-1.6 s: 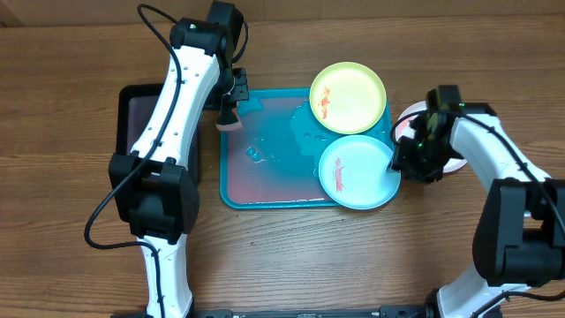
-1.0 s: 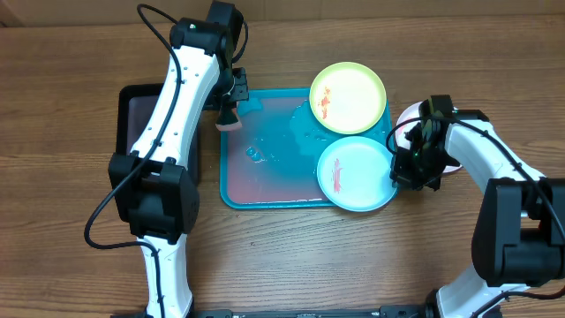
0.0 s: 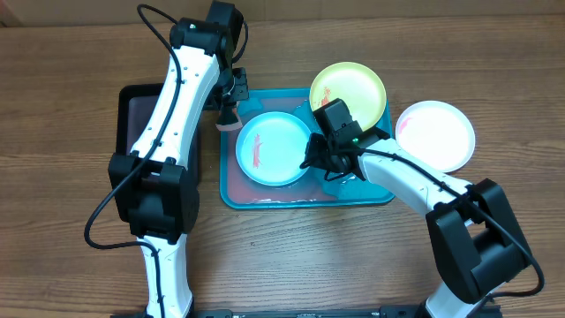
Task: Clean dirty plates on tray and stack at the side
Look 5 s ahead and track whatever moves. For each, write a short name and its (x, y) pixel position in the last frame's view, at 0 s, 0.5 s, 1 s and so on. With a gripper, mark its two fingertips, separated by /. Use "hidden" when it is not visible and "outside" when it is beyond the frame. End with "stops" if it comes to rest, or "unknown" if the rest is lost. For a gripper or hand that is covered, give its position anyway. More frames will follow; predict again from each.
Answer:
green and pink sponge: (229, 117) (241, 132) (253, 147) (272, 157) (275, 149) (266, 148) (259, 154) (252, 160) (258, 154) (255, 157) (263, 150)
robot's left gripper: (227, 106)/(228, 106) (237, 112)/(237, 112) (251, 134)/(252, 134) (262, 151)/(263, 151) (275, 138)/(275, 138) (246, 158)/(246, 158) (285, 135)/(285, 135) (241, 154)/(241, 154) (285, 146)/(285, 146) (247, 155)/(247, 155) (292, 156)/(293, 156)
robot's right gripper: (312, 157)/(322, 160) (312, 149)/(321, 151) (313, 151)/(313, 151) (314, 153)/(314, 153) (314, 152)/(314, 152) (310, 156)/(310, 156) stops

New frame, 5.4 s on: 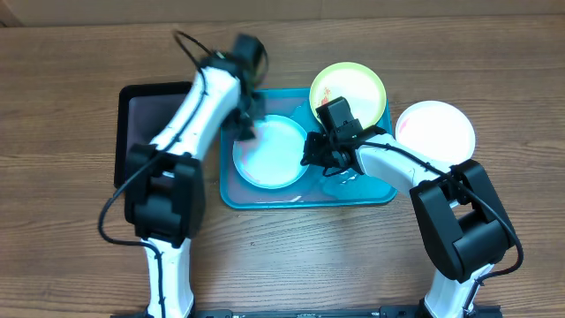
light blue plate: (270, 151) (292, 154) (308, 127) (311, 114) (323, 120) (364, 129) (438, 120) (436, 135) stops
yellow plate: (348, 97) (348, 97) (348, 97) (348, 97) (348, 97) (348, 97) (348, 97) (348, 97) (343, 102) (324, 121) (305, 140)
green and pink sponge: (246, 132) (234, 113) (238, 127) stops
robot's left gripper: (244, 123)/(244, 123) (234, 102)/(234, 102) (238, 119)/(238, 119) stops
robot's right gripper: (311, 156)/(311, 156) (335, 156)/(335, 156) (350, 138)/(350, 138) (351, 130)/(351, 130) (354, 138)/(354, 138) (405, 141)/(405, 141) (468, 153)/(468, 154) (462, 156)/(470, 164) (403, 100)/(425, 115) (370, 124)/(375, 128) (341, 158)/(342, 158)

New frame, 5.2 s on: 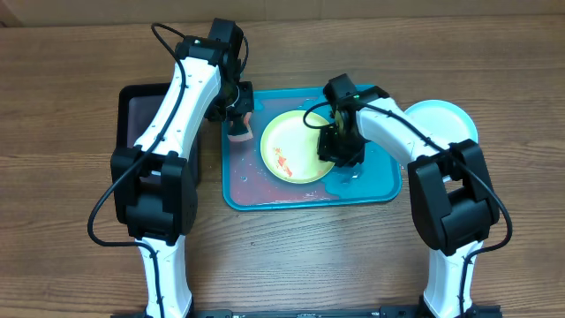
yellow plate: (298, 147) (298, 145) (294, 141) (292, 140) (291, 143) (291, 140) (288, 143) (285, 149) stops
green and pink sponge: (239, 127) (239, 127) (239, 127) (262, 134) (270, 149) (280, 141) (281, 145) (278, 154) (285, 142) (262, 141) (261, 150)
robot's left gripper: (239, 118)/(239, 118) (239, 118)/(239, 118) (239, 118)/(239, 118) (263, 116)/(263, 116) (269, 140)/(269, 140) (293, 144)/(293, 144) (259, 131)/(259, 131) (288, 145)/(288, 145) (286, 133)/(286, 133) (247, 136)/(247, 136) (261, 145)/(261, 145)
robot's right gripper: (325, 163)/(339, 166) (320, 135)/(338, 136) (332, 141)/(332, 141) (332, 146)/(332, 146) (331, 146)/(331, 146) (330, 147)/(330, 147) (325, 149)/(325, 149) stops

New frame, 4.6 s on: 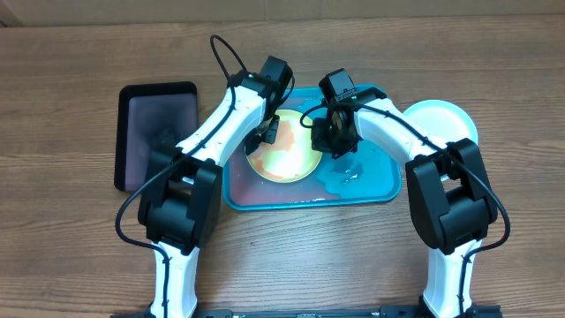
yellow plate: (284, 146) (285, 146) (288, 146) (288, 146) (306, 136) (335, 118) (339, 105) (342, 98) (342, 107) (369, 111) (425, 110)
green and pink sponge: (256, 141) (266, 151) (286, 154) (283, 141) (249, 116) (245, 123) stops
robot's left gripper: (248, 137)/(248, 137) (260, 147)/(260, 147) (297, 151)/(297, 151) (278, 132)/(279, 132) (244, 106)/(245, 106) (243, 113)/(244, 113) stops
robot's right gripper: (324, 150)/(324, 150) (324, 150)/(324, 150) (328, 150)/(328, 150) (327, 150)/(327, 150) (343, 143)/(343, 143) (384, 130)/(384, 130) (378, 120)/(378, 120) (382, 116)/(382, 116) (381, 125)/(381, 125) (405, 128)/(405, 128) (470, 133)/(470, 133)

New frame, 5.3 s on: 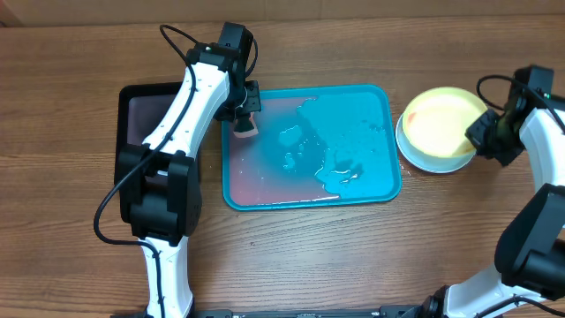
yellow plate: (445, 122) (436, 135) stops
green and pink sponge: (245, 125) (233, 118) (174, 117) (159, 145) stops
robot's left gripper: (244, 114)/(244, 114) (230, 106)/(230, 106) (169, 107)/(169, 107) (155, 138)/(160, 137) (131, 132)/(174, 125) (129, 76)/(189, 72) stops
robot's right gripper: (478, 152)/(478, 152) (452, 143)/(477, 166) (406, 119)/(443, 141) (379, 122)/(418, 137) (382, 115)/(422, 130) (410, 107)/(459, 122) (430, 142)/(483, 156) (434, 113)/(487, 125) (410, 149)/(457, 147) (396, 181)/(438, 178) (397, 183)/(440, 179)

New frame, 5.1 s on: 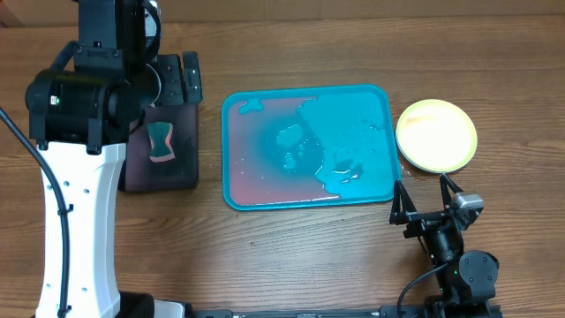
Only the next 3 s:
robot's left gripper: (132, 77)/(191, 73) (132, 77)/(191, 73) (95, 110)/(165, 108) (126, 175)/(182, 173) (147, 184)/(197, 183) (151, 187)/(200, 187) (152, 187)/(200, 187)

